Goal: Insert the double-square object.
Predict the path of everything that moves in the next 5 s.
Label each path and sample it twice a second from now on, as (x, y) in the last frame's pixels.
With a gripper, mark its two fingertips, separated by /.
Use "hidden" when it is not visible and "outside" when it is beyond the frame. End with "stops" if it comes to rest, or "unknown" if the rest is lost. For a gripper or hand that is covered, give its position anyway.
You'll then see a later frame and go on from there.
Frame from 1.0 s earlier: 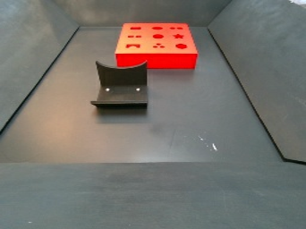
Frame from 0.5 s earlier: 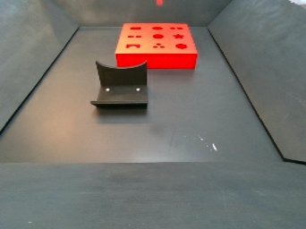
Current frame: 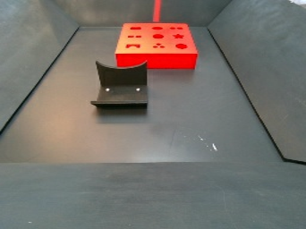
red double-square peg: (157, 4) (148, 10) (140, 12) (136, 12) (134, 12) (134, 10) (133, 8) (132, 10) (131, 11) (125, 14) (130, 17)
robot gripper: outside (149, 7)/(140, 6) (144, 7)/(135, 5) (140, 8)/(131, 5) (137, 7)/(130, 4) (135, 5)/(131, 3) (133, 3)/(132, 1) (131, 4)/(131, 2) (130, 6)/(131, 3) (124, 9)/(125, 7) (129, 12)/(130, 9)

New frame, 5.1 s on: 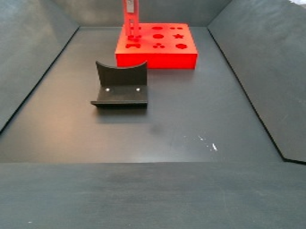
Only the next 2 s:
red double-square peg: (131, 17) (133, 19) (134, 19) (134, 24) (134, 32)
robot gripper: (131, 12)/(131, 10) (133, 14)/(133, 11) (134, 15)/(134, 12) (134, 20)/(134, 17) (134, 29)/(134, 26)

